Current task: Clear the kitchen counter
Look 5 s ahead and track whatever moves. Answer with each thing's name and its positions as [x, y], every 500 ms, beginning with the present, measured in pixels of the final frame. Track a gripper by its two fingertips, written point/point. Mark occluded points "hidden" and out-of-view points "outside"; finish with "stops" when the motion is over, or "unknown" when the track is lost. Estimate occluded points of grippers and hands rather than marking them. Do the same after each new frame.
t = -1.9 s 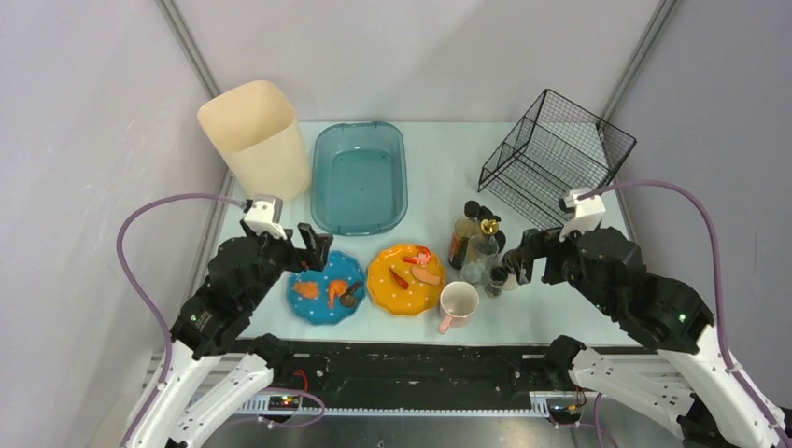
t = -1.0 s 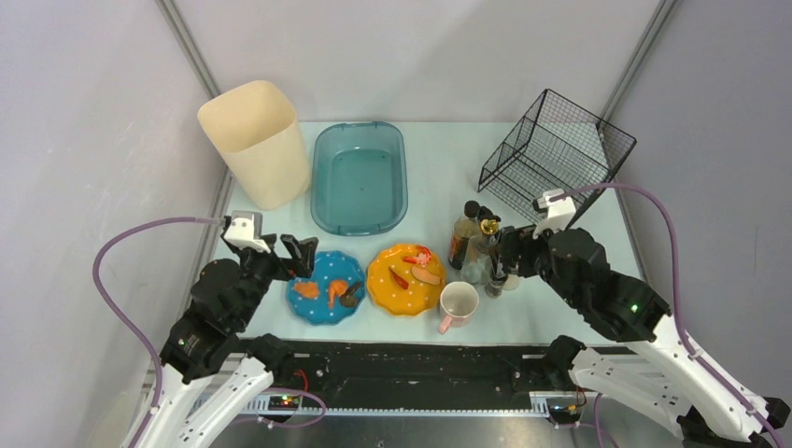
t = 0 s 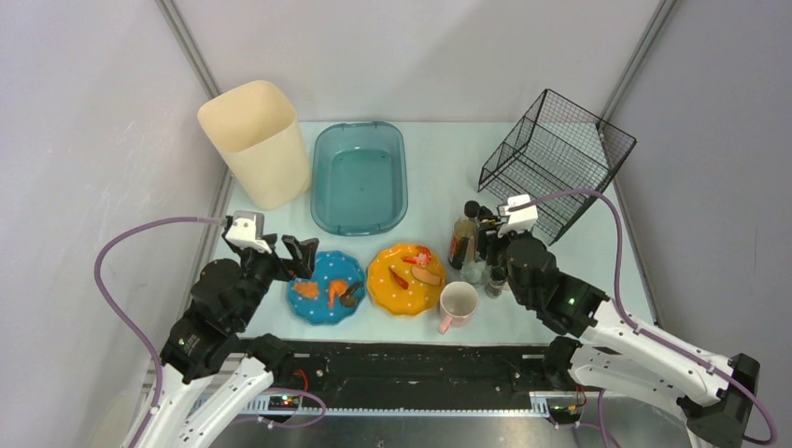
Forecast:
robot's right gripper: [475, 229]/[501, 224] [479, 229]/[491, 226] [482, 232]/[495, 228] [488, 214]/[502, 209] [522, 174]/[539, 171] [580, 118]/[597, 121] [607, 91]/[622, 96] [632, 71]/[646, 77] [630, 86]/[642, 92] [621, 104]/[632, 110] [617, 118]/[628, 124]

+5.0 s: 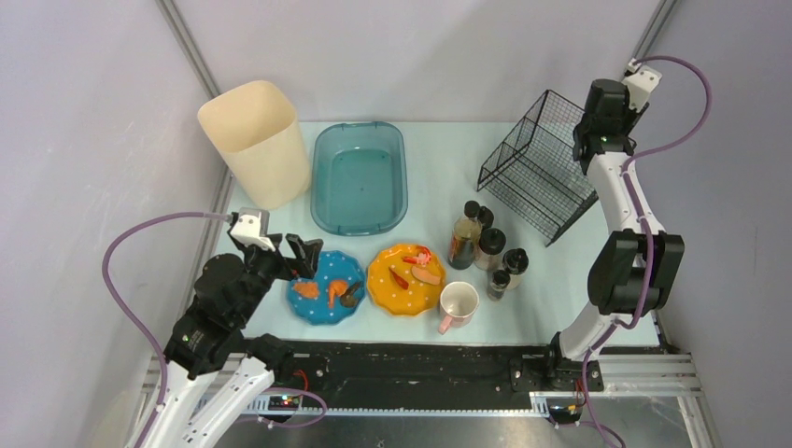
robot's right gripper: [617, 119]/[628, 125] [612, 127]/[623, 133] [598, 124]/[623, 137] [596, 106]/[633, 123] [544, 112]/[589, 125] [460, 176]/[500, 170] [454, 218]/[489, 210] [457, 220]/[484, 215] [460, 216]/[482, 213] [462, 212]/[475, 210] [459, 213]/[471, 211]

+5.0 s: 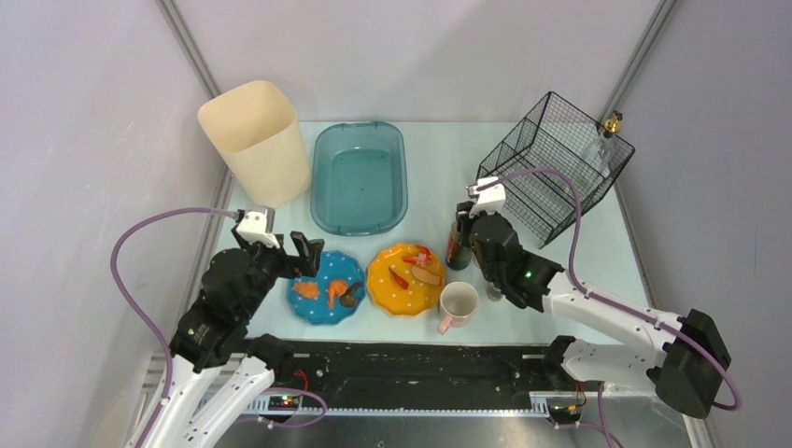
dark sauce bottle with black cap: [460, 239] [454, 196] [482, 139] hidden hidden [554, 98] [555, 112] [554, 133] [554, 140] stops
robot's right gripper: [458, 212]/[471, 210] [456, 169]/[470, 167] [483, 109]/[499, 108] [526, 61]/[542, 62] [548, 56]/[562, 58] [562, 56]/[575, 59] [562, 77]/[574, 81] [562, 96]/[573, 100] [560, 104]/[570, 109] [549, 100]/[576, 110] [549, 72]/[584, 84]

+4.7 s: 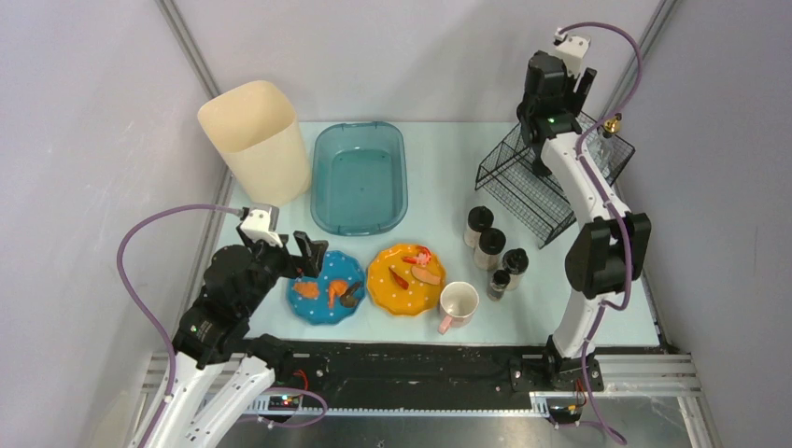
clear glass bottle with gold spout: [598, 153] [598, 153] [598, 153] [598, 153] [598, 153] [598, 153] [596, 150] [556, 135] [497, 136] [477, 138] [474, 137]
dark sauce bottle with black cap: [554, 140] [554, 140] [554, 140] [554, 140] [554, 140] [554, 140] [550, 138] [510, 129] [460, 136] [447, 140] [447, 140]
black wire rack: [554, 167] [554, 167] [554, 167] [554, 167] [554, 167] [554, 167] [551, 165] [517, 156] [475, 160] [464, 163] [464, 163]
robot's right gripper: [551, 81]/[581, 92] [542, 91]/[579, 101] [550, 165]/[583, 179] [554, 216]/[581, 235] [551, 218]/[574, 235] [562, 219]/[569, 225] [566, 220]/[566, 220] [552, 201]/[552, 201] [513, 194]/[513, 194] [509, 191]/[519, 192] [508, 178]/[532, 180]

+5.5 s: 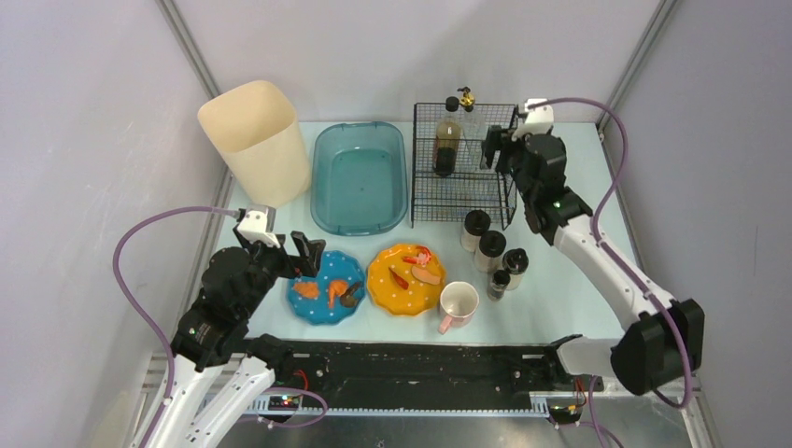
robot's right gripper: [484, 143]/[516, 141] [471, 116]/[500, 113] [471, 111]/[497, 108] [466, 108]/[487, 105] [475, 100]/[486, 98] [484, 103]/[495, 102] [483, 105]/[509, 104] [486, 125]/[525, 126] [478, 187]/[515, 185] [466, 209]/[501, 206] [461, 217]/[495, 215]

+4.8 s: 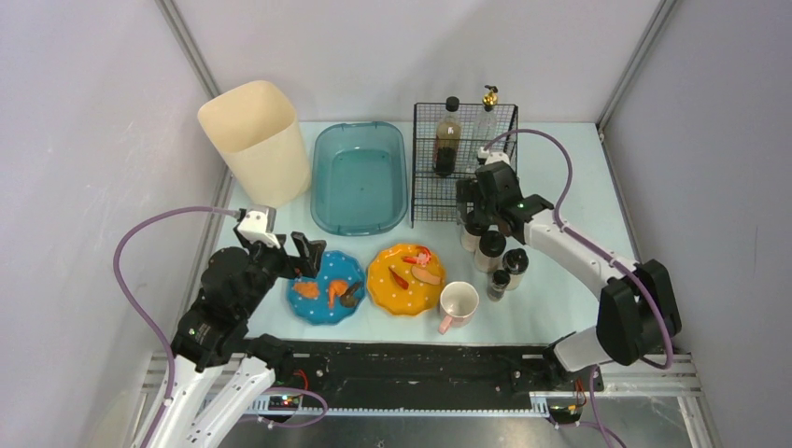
spice jar with black lid: [474, 230] [474, 230] [472, 231] [465, 222] [463, 191] [476, 159] [491, 148] [493, 152] [490, 163] [483, 179] [481, 181]
robot's right gripper: [462, 214]/[497, 211] [461, 220]/[494, 218] [463, 220]/[487, 217] [458, 219]/[481, 215] [454, 178]/[479, 173] [471, 144]/[498, 141] [485, 133]/[511, 133] [487, 136]/[512, 136] [483, 146]/[507, 148] [476, 161]/[498, 163] [475, 164]/[497, 166]

